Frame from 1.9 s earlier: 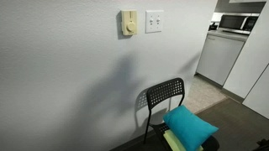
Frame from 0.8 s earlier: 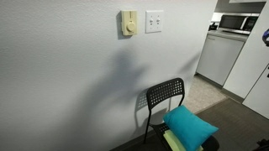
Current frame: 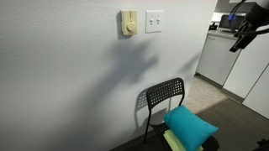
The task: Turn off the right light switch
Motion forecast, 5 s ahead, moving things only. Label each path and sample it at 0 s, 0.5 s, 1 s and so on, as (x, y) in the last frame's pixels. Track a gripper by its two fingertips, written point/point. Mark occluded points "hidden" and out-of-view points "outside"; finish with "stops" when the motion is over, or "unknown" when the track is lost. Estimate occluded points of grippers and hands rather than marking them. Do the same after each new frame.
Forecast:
gripper: (236, 37)/(233, 50) (219, 28)/(223, 42) (209, 27)/(218, 41) (203, 22)/(212, 37) (186, 20)/(196, 34) (178, 9)/(189, 22) (166, 16)/(177, 28) (163, 12)/(173, 24) (161, 13)/(171, 24) (162, 15)/(171, 26) (163, 19)/(172, 29)

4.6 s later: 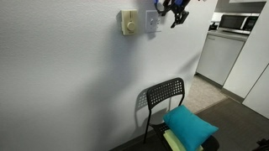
gripper: (163, 16)/(172, 27) (162, 19)/(171, 30) (160, 20)/(169, 31) (160, 18)/(168, 29) (159, 15)/(167, 26) (159, 16)/(168, 27) (160, 18)/(168, 29) (160, 23)/(168, 33) (160, 23)/(168, 33) (164, 20)/(172, 30) (169, 20)/(177, 30)

